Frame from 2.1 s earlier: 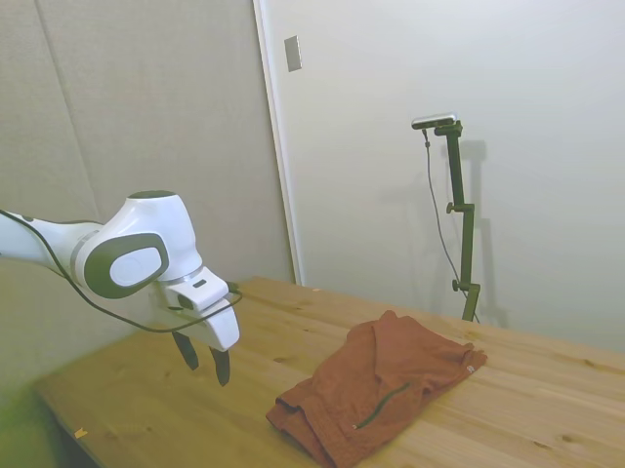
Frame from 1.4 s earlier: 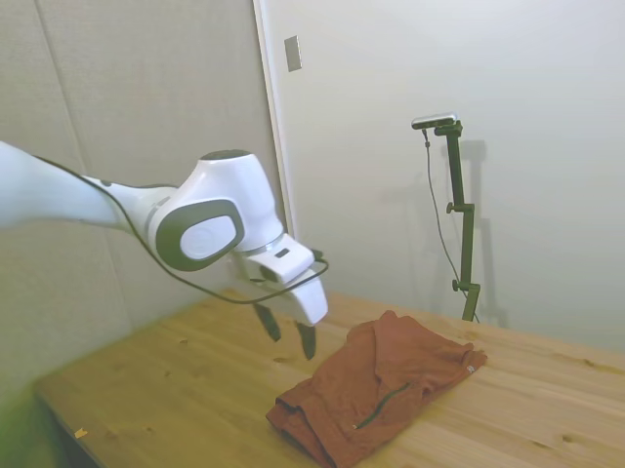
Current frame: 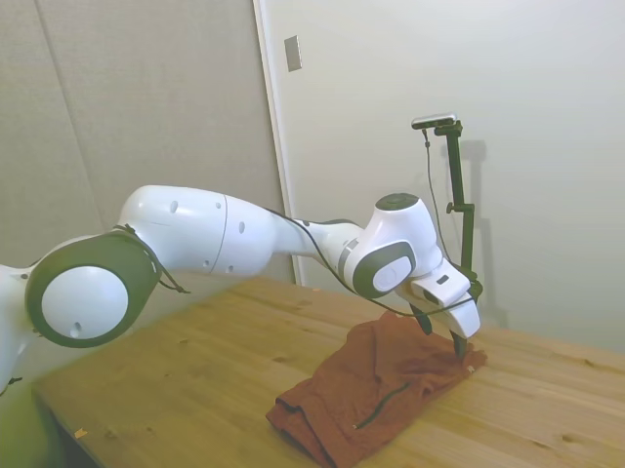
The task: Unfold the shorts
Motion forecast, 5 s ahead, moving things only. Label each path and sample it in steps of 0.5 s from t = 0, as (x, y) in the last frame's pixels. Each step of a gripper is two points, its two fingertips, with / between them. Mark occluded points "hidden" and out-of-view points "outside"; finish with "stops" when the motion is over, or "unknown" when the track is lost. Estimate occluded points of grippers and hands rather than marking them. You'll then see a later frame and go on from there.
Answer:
rust-orange shorts: (371, 384) (371, 384) (370, 385) (370, 385) (371, 384) (371, 379) (369, 369) stops
white robot gripper with black fingers: (429, 333)/(461, 357) (437, 345)/(470, 370) (436, 345)/(459, 363) (436, 348)/(447, 363) (437, 344)/(442, 351) (403, 311)/(408, 316) (344, 272)/(350, 276) (313, 273)/(319, 276) (302, 278)/(312, 280) (302, 278)/(318, 280) (311, 285)/(336, 286)

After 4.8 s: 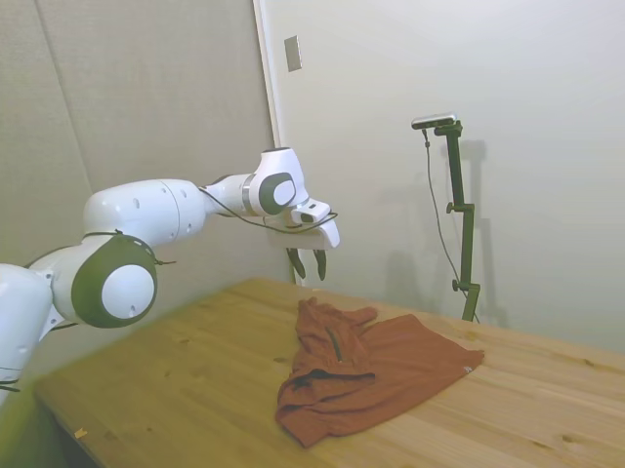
rust-orange shorts: (366, 370) (366, 370) (366, 370) (366, 370) (366, 370) (365, 370) (362, 370) (361, 369) (351, 365) (343, 365) (335, 365)
white robot gripper with black fingers: (303, 278)/(322, 280) (323, 294)/(356, 295) (333, 341)/(373, 342) (339, 356)/(381, 364) (340, 364)/(379, 374) (341, 366)/(372, 374) (347, 370)/(364, 373) (346, 357)/(353, 359) (264, 324)/(270, 325) (227, 336)/(236, 334) (205, 359)/(218, 356)

